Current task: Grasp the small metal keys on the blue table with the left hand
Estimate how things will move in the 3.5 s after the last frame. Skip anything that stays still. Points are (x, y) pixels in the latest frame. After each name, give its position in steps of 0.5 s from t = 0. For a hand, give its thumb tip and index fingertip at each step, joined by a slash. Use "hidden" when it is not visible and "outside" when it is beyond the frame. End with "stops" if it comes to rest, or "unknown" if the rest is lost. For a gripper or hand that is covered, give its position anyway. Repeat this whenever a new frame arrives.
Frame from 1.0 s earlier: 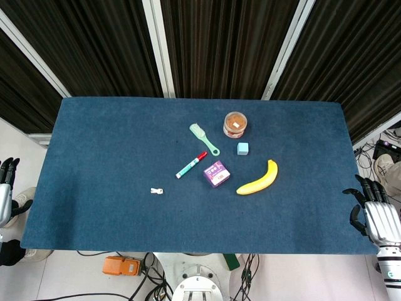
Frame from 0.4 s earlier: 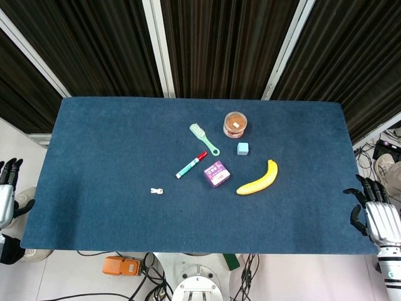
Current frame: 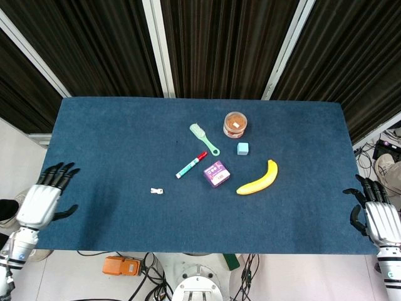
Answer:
left robot hand: (77, 206)/(80, 169) (120, 211)/(132, 186) (138, 206)/(150, 189) (155, 201)/(164, 188) (158, 201)/(166, 191) (161, 200)/(166, 192) (160, 196)/(165, 191) (157, 194)/(162, 189)

